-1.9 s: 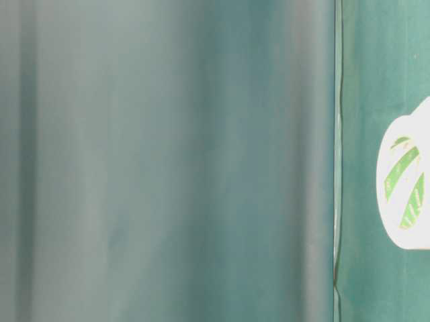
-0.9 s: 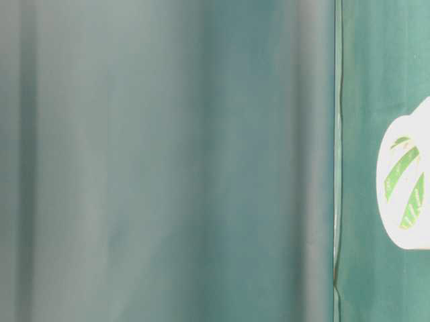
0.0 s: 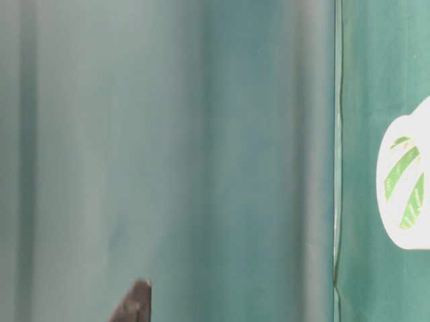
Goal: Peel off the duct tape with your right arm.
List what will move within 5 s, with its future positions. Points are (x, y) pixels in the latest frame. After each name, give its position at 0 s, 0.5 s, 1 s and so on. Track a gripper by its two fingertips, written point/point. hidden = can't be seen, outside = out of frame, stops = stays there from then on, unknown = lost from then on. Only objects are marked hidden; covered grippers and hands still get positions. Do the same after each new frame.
white duct tape roll: (420, 182) (420, 182) (420, 182) (420, 182) (420, 182) (420, 182) (420, 182) (420, 183) (418, 190) (412, 202) (364, 206)
robot's left gripper: (133, 281)/(113, 313) (161, 227)/(150, 243) (231, 213)/(244, 232) (275, 194)/(305, 228) (318, 196)/(356, 230) (375, 203)/(424, 240) (419, 204)/outside outside outside outside (377, 217)/(389, 228)

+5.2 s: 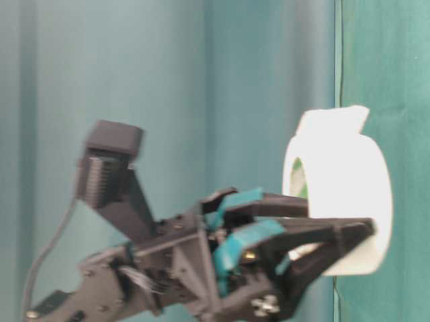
white duct tape roll: (338, 205) (296, 197) (280, 194) (280, 194) (280, 194) (279, 196) (277, 194) (275, 195) (279, 199) (287, 202) (293, 191)
robot's left gripper: (341, 213)/(351, 224) (284, 202)/(291, 213) (284, 203)/(291, 214) (283, 203)/(290, 214) (284, 203)/(291, 214) (283, 203)/(290, 213) (282, 202)/(289, 213) (282, 202)/(289, 213) (285, 203)/(292, 215) (297, 215)/(307, 232) (311, 233)/(323, 260)
robot's right gripper: outside outside outside/(214, 15) (229, 75)/(232, 87) (234, 115)/(236, 119) (245, 128)/(245, 128) (245, 122)/(245, 122) (236, 122)/(236, 122) (236, 124)/(236, 124) (246, 127)/(246, 127) (244, 127)/(244, 127)

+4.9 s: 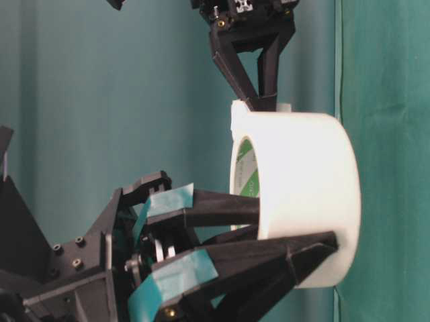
white duct tape roll: (295, 200) (288, 166) (306, 162) (300, 145) (287, 124) (278, 110) (275, 108) (282, 100) (298, 101) (328, 118) (328, 133)
robot's left gripper: (307, 227)/(318, 250) (297, 237)/(313, 275) (332, 273)/outside (326, 248)/(349, 293) (316, 228)/(340, 273) (314, 225)/(338, 269) (307, 213)/(332, 257) (302, 206)/(328, 249) (312, 212)/(337, 256) (351, 236)/(376, 279) (356, 273)/outside
robot's right gripper: (244, 127)/(244, 127) (241, 127)/(241, 127) (248, 131)/(248, 131) (254, 136)/(254, 136) (264, 158)/(264, 157) (278, 174)/(278, 174) (287, 179)/(287, 179) (297, 182)/(297, 181) (300, 181)/(300, 181) (298, 176)/(298, 176) (270, 168)/(268, 149)

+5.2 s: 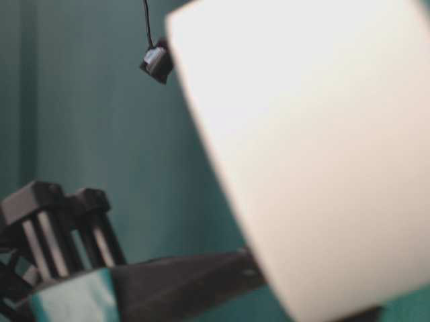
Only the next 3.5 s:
white duct tape roll: (321, 138) (232, 149) (188, 187) (182, 204) (214, 188) (245, 168) (277, 137) (314, 115)
robot's left gripper: (310, 268)/(337, 316) (235, 198)/(248, 216) (192, 232)/(202, 241) (168, 231)/(177, 235) (188, 192)/(193, 193) (233, 176)/(236, 176) (263, 139)/(268, 138) (311, 119)/(318, 117)
robot's right gripper: (267, 157)/(265, 139) (258, 121)/(258, 108) (266, 111)/(264, 100) (266, 110)/(265, 100) (272, 107)/(270, 97) (266, 80)/(264, 73) (236, 28)/(238, 27) (246, 20)/(249, 20)

